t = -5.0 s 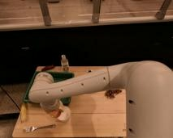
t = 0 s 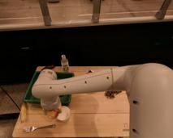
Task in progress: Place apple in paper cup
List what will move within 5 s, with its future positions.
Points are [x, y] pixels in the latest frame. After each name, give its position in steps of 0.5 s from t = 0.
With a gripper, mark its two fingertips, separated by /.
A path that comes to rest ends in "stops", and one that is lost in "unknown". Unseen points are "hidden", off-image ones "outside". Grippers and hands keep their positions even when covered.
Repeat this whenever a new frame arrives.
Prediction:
robot gripper: [46, 114]/[60, 111] [46, 114]/[60, 110] [46, 113]/[60, 110] [46, 112]/[60, 110] [45, 112]/[60, 110] [46, 112]/[60, 109] stops

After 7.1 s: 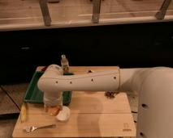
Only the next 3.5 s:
red-yellow apple: [54, 111] [58, 111] [58, 110] [58, 109] [63, 112] stops
robot gripper: [46, 111]/[61, 109] [50, 111]/[65, 109] [51, 110]/[66, 108] [50, 109]/[67, 107] [47, 109]/[71, 106] [45, 108]/[72, 106] stops

